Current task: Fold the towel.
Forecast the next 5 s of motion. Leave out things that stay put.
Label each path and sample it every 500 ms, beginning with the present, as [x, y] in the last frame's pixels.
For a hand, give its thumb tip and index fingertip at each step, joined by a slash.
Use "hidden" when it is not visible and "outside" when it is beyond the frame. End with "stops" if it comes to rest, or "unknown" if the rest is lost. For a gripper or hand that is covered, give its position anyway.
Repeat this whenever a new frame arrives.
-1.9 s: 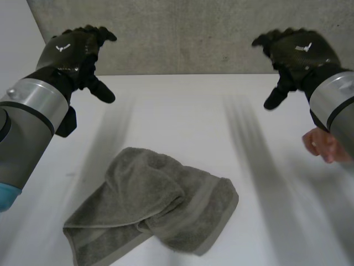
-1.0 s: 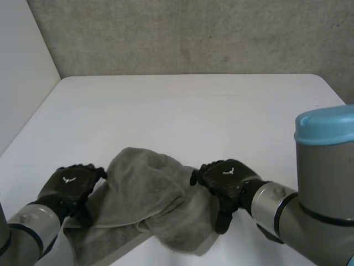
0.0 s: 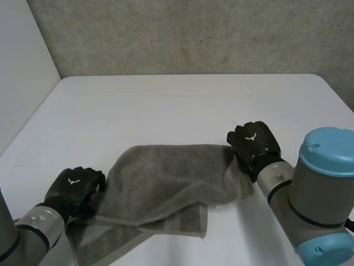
grey towel: [156, 195] [157, 195] [158, 195] [161, 164] [168, 156] [175, 155] [183, 154] [183, 152] stops
left robot hand: [90, 215]/[103, 188] [93, 228]/[109, 193] [95, 232]/[109, 203] [95, 142]/[105, 127] [107, 127]/[116, 114] [123, 136]/[132, 122] [138, 146]/[148, 130] [131, 142]/[140, 126] [124, 137]/[133, 122] [121, 140]/[130, 125] [122, 147]/[131, 132]
right robot hand: [242, 166]/[231, 145] [243, 169]/[232, 148] [245, 169]/[234, 148] [253, 120]/[248, 105] [258, 128]/[249, 105] [260, 153]/[247, 118] [263, 178]/[244, 131] [267, 164]/[253, 129] [271, 151]/[262, 128] [275, 144]/[268, 126] [275, 156]/[263, 133]

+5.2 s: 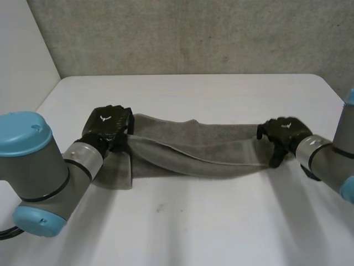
grey towel: [184, 151] [184, 151] [184, 151] [184, 151] [185, 151] [191, 155] [198, 158] [194, 75] [186, 134] [187, 139] [187, 141]
left robot hand: [122, 149]/[131, 134] [122, 150]/[131, 135] [123, 151]/[131, 136] [123, 152]/[131, 138] [122, 156]/[131, 142] [119, 172]/[129, 158] [116, 187]/[127, 175] [106, 43]/[115, 36] [122, 169]/[135, 154] [121, 185]/[136, 160] [108, 185]/[121, 162]
right robot hand: [273, 165]/[259, 138] [272, 162]/[259, 140] [270, 158]/[258, 142] [271, 150]/[260, 134] [275, 145]/[263, 129] [293, 151]/[275, 134] [310, 157]/[287, 140] [321, 36]/[310, 27] [300, 145]/[282, 130] [309, 157]/[294, 139] [310, 159]/[295, 141]

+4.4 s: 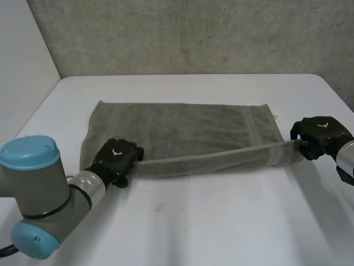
grey towel: [187, 139] [187, 141] [187, 143] [187, 144] [188, 141] [189, 143] [189, 143] [188, 142] [190, 126] [197, 89] [203, 30]
left robot hand: [124, 185]/[139, 160] [111, 185]/[124, 162] [97, 186]/[109, 164] [87, 182]/[97, 163] [85, 161]/[95, 145] [92, 179]/[106, 165] [93, 175]/[107, 159] [93, 176]/[107, 161] [70, 122]/[86, 108] [80, 54]/[92, 38] [73, 36]/[82, 31]
right robot hand: [309, 157]/[294, 139] [310, 158]/[295, 141] [311, 160]/[296, 143] [312, 162]/[297, 144] [313, 163]/[299, 146] [307, 182]/[290, 139] [287, 181]/[269, 136] [293, 156]/[282, 136] [340, 90]/[326, 74] [331, 38]/[322, 21] [335, 37]/[327, 27]

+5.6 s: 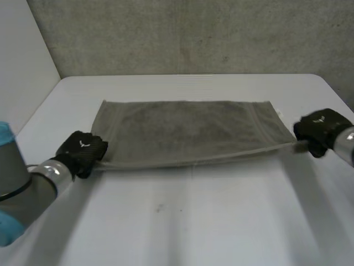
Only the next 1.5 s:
grey towel: [191, 135] [201, 158] [202, 146] [202, 149]
left robot hand: [85, 176]/[99, 160] [90, 168]/[107, 154] [115, 132]/[129, 113] [115, 146]/[136, 107]
right robot hand: [316, 154]/[299, 139] [328, 157]/[306, 140] [302, 130]/[290, 108] [311, 141]/[294, 99]

